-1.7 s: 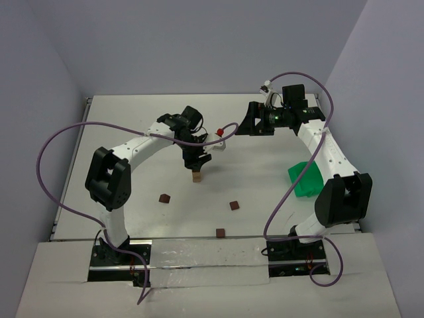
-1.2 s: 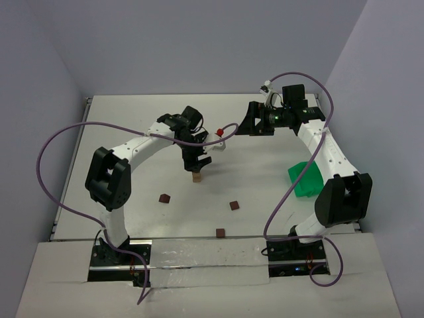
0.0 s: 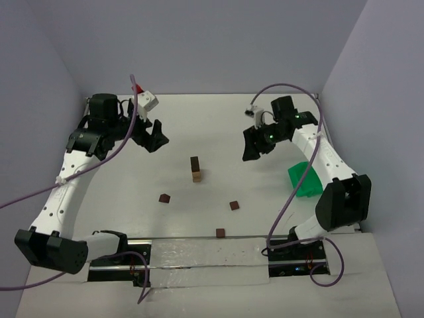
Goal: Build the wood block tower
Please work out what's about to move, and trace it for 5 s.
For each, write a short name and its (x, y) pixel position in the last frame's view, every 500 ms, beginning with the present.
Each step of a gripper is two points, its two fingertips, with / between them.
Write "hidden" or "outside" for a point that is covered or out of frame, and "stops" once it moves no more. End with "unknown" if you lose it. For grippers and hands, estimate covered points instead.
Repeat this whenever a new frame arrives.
reddish-brown wooden cube: (234, 205) hidden hidden hidden hidden hidden hidden (217, 193) (215, 191) hidden hidden
reddish-brown wooden cube: (221, 233) (221, 233) hidden hidden hidden hidden hidden hidden hidden hidden (222, 195)
robot's left gripper: (153, 124)/(168, 139) (141, 130)/(159, 142) (134, 128)/(152, 137) stops
robot's right gripper: (243, 160)/(252, 153) (244, 213)/(244, 207) (222, 238)/(219, 222) (217, 240)/(215, 225) (220, 236)/(219, 228) (234, 218)/(236, 211) (233, 209)/(236, 203) (224, 197)/(229, 192) (220, 196)/(224, 191) (218, 197)/(223, 192) (214, 203)/(227, 187)

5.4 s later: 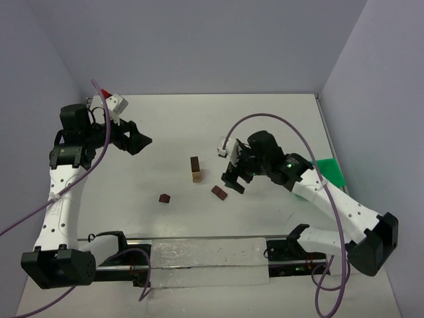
robot's left gripper: (135, 127)/(151, 139) (136, 130)/(152, 143) (138, 133)/(153, 146) (139, 135)/(153, 148) (140, 137)/(154, 149) (140, 137)/(154, 150) (140, 137)/(154, 150) (140, 137)/(154, 150) (140, 138)/(154, 151) (138, 137)/(153, 149) (132, 136)/(149, 144)
robot's right gripper: (226, 184)/(233, 162) (243, 195)/(232, 174) (232, 198)/(218, 181) (227, 197)/(212, 182) (226, 198)/(211, 183) (225, 198)/(210, 183) (227, 200)/(213, 187) (225, 198)/(214, 188) (226, 198)/(217, 186) (212, 174)/(208, 159) (203, 168)/(203, 154)

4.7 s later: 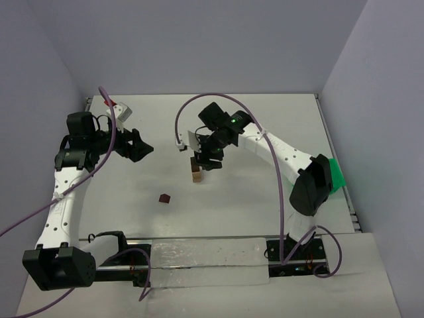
robot's left gripper: (137, 136)/(153, 147) (127, 134)/(142, 141) (124, 134)/(139, 139) (123, 133)/(137, 138) (123, 133)/(137, 138) (122, 133)/(137, 138) (122, 133)/(137, 138) (122, 133)/(137, 139) (122, 133)/(137, 139) (115, 136)/(130, 142) (135, 165)/(145, 180)
robot's right gripper: (207, 169)/(205, 154) (202, 167)/(202, 153) (198, 166)/(198, 152) (196, 169)/(195, 155) (196, 169)/(195, 156) (196, 169)/(195, 155) (196, 169)/(195, 155) (196, 170)/(195, 156) (196, 174)/(194, 154) (191, 167)/(191, 145) (215, 144)/(223, 120)

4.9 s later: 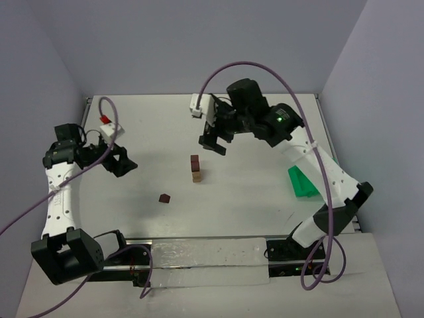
dark brown wooden wedge block: (164, 198) (164, 198) (164, 198) (164, 198) (165, 197) (164, 167) hidden hidden hidden hidden hidden
robot's left gripper: (126, 152)/(138, 165) (151, 182)/(153, 198) (165, 186)/(165, 201) (166, 193)/(165, 207) (166, 195)/(165, 202) (164, 157)/(168, 163) (171, 161)/(178, 161) (178, 155)/(185, 154) (190, 157)/(197, 157) stops
robot's right gripper: (204, 146)/(209, 120) (229, 161)/(240, 143) (231, 153)/(243, 135) (230, 153)/(243, 135) (230, 154)/(242, 136) (231, 152)/(244, 136) (239, 145)/(254, 133) stops

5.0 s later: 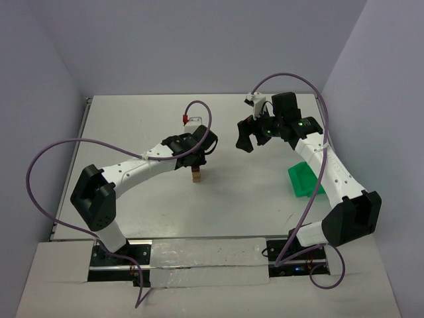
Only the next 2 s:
robot's left gripper: (191, 159)/(198, 158) (191, 159)/(198, 158) (183, 159)/(205, 158) (166, 133)/(188, 132) (112, 154)/(135, 153)
robot's right gripper: (237, 145)/(252, 133) (236, 145)/(251, 133) (236, 145)/(251, 133) (237, 146)/(253, 135) (251, 146)/(271, 141)

